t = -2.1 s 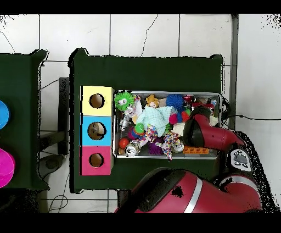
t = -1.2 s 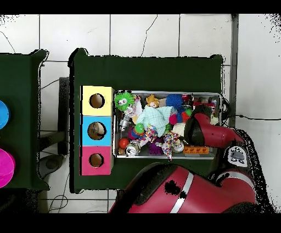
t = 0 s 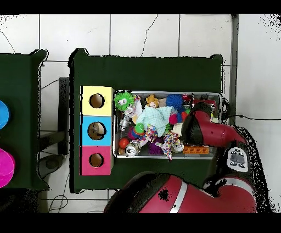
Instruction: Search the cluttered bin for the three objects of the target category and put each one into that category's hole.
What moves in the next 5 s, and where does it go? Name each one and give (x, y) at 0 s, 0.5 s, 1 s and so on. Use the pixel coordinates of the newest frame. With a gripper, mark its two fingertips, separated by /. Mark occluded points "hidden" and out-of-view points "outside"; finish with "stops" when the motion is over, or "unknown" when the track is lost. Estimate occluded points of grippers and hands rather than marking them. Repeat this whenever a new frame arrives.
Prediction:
crumpled blue and silver wrapper: (212, 104) hidden hidden (212, 104) (212, 104) (212, 104) (213, 104) (212, 102) (207, 102) (204, 101) (200, 99)
gripper: (207, 93)/(207, 93) (206, 86)/(206, 86) (201, 90)/(211, 90) (201, 97)/(210, 97) (200, 105)/(208, 105) (209, 105)/(218, 106) (210, 105)/(219, 105) (210, 97)/(218, 97) (205, 99)/(211, 99) (205, 98)/(210, 99) (200, 96)/(205, 96)

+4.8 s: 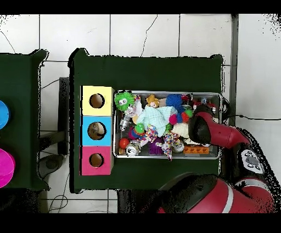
crumpled blue and silver wrapper: (202, 101) (196, 96) (191, 98) hidden hidden hidden hidden hidden hidden hidden hidden
gripper: (203, 97)/(208, 97) (196, 93)/(201, 93) (192, 93)/(198, 93) (179, 108)/(184, 109) (163, 116)/(168, 117) (143, 121)/(149, 121) (127, 121)/(133, 121) (115, 119)/(120, 119) (102, 119)/(108, 120) (97, 124)/(102, 124) (95, 129)/(100, 130)

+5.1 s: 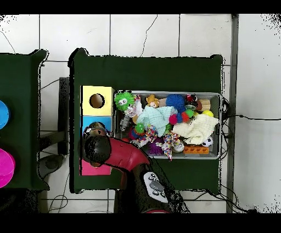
gripper: (95, 129)/(101, 130) (94, 129)/(103, 130) (92, 130)/(101, 131) (94, 128)/(103, 130) (95, 128)/(104, 129) (94, 130)/(103, 132) (98, 134)/(108, 135) (125, 127)/(135, 127) (157, 114)/(167, 115) (179, 106)/(189, 108) (198, 111)/(207, 113)

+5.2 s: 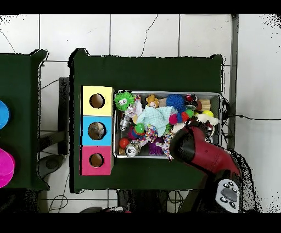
cream knitted cloth: (196, 128) (196, 128) (196, 128) (197, 128) (196, 128) (185, 122) (170, 116) (159, 113) stops
gripper: (200, 116)/(209, 119) (193, 123)/(201, 126) (185, 126)/(193, 128) (189, 125)/(194, 126) (190, 125)/(190, 125) (176, 117)/(176, 117) (156, 110)/(156, 110) (144, 108)/(146, 109) (139, 110)/(147, 111) (133, 116)/(143, 117) (150, 116)/(159, 118)

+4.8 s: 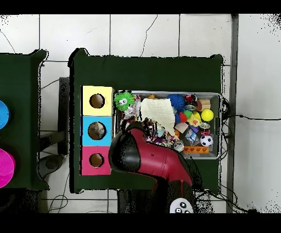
clear and blue plastic wrapper: (191, 137) (191, 137) (191, 137) (191, 137) (191, 137) (191, 137) (192, 136) (193, 135) (193, 133) (191, 130) (188, 127)
gripper: (139, 116)/(149, 117) (165, 120)/(174, 122) (182, 125)/(191, 127) (186, 129)/(194, 130) (186, 131)/(195, 132) (190, 131)/(199, 132) (192, 134)/(200, 135) (192, 135)/(200, 136) (194, 133)/(199, 133) (194, 132)/(198, 132) (187, 126)/(189, 126)

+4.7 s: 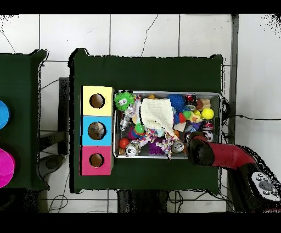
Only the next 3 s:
clear and blue plastic wrapper: (191, 129) (187, 125) (183, 121) (179, 122) (162, 135) (140, 147) (120, 157)
gripper: (192, 130)/(196, 130) (187, 125)/(187, 125) (185, 121)/(185, 121) (183, 124)/(183, 124) (164, 132)/(164, 132) (145, 141)/(145, 141) (128, 151)/(128, 151)

